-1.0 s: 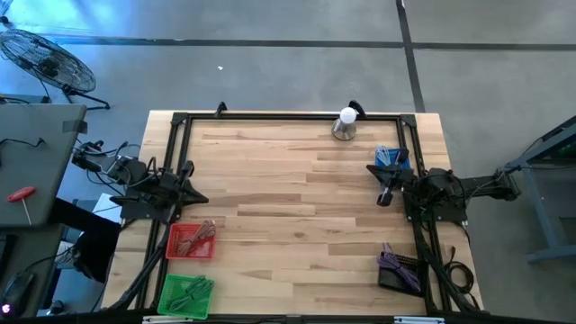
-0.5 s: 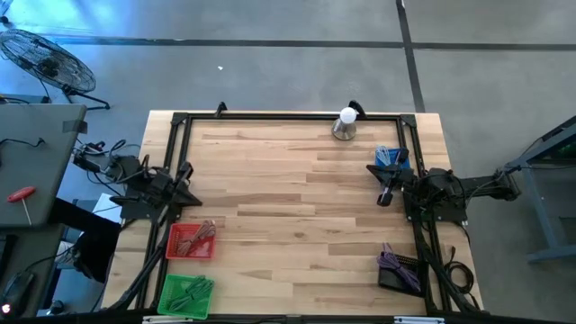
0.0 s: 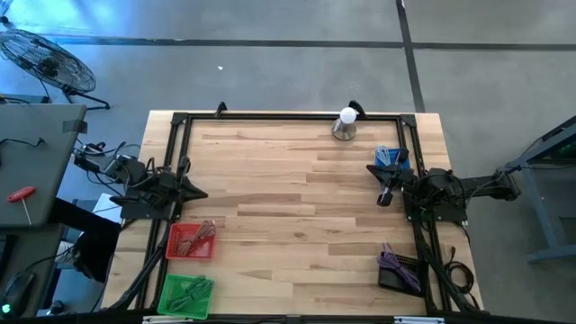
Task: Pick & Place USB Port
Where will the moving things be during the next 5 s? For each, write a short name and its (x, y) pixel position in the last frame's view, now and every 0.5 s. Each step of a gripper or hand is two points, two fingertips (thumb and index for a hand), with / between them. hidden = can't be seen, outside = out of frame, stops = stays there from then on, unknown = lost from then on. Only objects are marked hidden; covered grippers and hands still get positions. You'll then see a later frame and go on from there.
robot's left gripper: (208, 196)/(208, 196) (201, 190)/(201, 190) (205, 194)/(205, 194) (208, 204)/(208, 204) (214, 211)/(214, 211) (217, 216)/(217, 216) (219, 212)/(219, 212) (227, 193)/(227, 193) (228, 189)/(228, 189) stops

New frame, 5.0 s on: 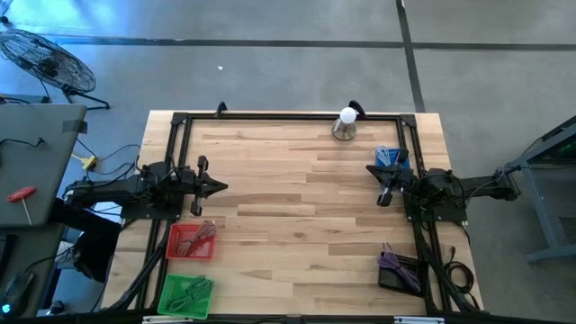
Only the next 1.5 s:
human hand: outside (0, 305)/(14, 293) (0, 292)/(8, 281) (0, 292)/(10, 281)

